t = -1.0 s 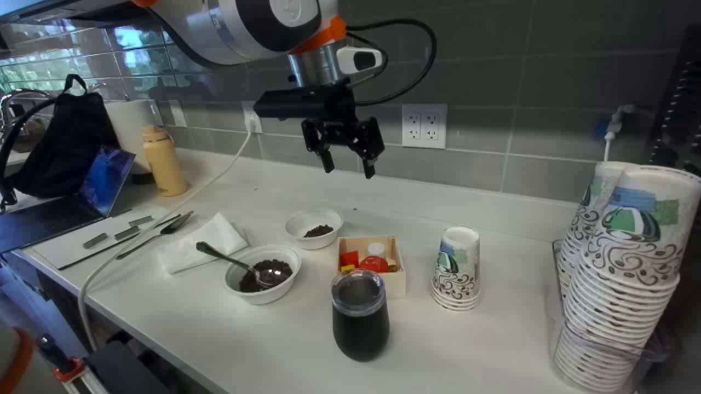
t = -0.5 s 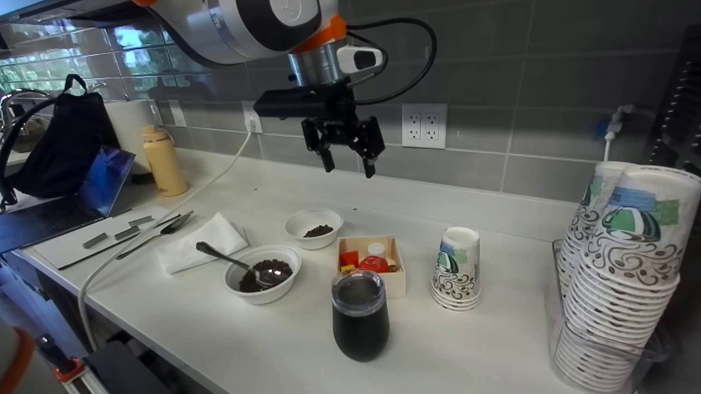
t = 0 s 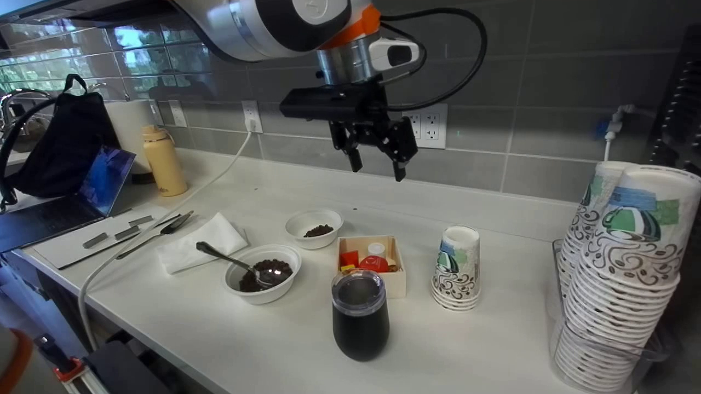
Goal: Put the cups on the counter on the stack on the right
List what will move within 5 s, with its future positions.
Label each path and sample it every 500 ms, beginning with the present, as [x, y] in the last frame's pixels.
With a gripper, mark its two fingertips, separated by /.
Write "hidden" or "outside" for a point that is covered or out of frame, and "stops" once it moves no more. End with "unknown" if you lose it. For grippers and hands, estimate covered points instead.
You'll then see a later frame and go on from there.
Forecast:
short stack of patterned paper cups: [457, 268] [457, 268] [457, 268] [457, 268] [457, 268] [457, 268] [457, 268] [457, 268] [455, 263] [435, 255] [458, 226]
gripper: [400, 178]/[359, 171] [451, 191]/[406, 174] [467, 215]/[423, 193] [483, 235]/[441, 213] [479, 251]/[439, 228] [479, 265]/[439, 242] [485, 262]/[445, 240] [476, 263]/[446, 246] [477, 256]/[445, 242] [455, 243]/[423, 227] [451, 247]/[424, 223]

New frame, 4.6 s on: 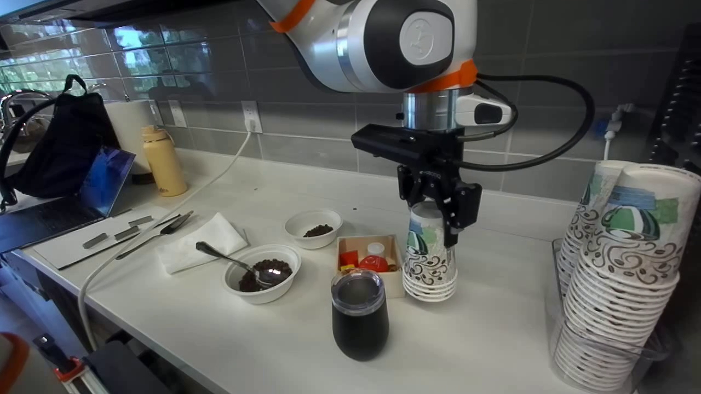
short stack of patterned paper cups: [430, 254] [464, 220] [498, 185] [579, 140] [637, 121] [652, 127] [650, 137] [645, 140] [643, 136] [650, 129] [657, 137]
gripper: [450, 245]/[419, 228] [456, 241]/[430, 217] [507, 178]/[479, 151] [599, 119]/[555, 94] [684, 97]/[623, 72] [688, 120]/[634, 91] [681, 132]/[635, 95] [680, 146]/[640, 104] [680, 141]/[640, 100] [694, 126]/[650, 89] outside/[662, 93]

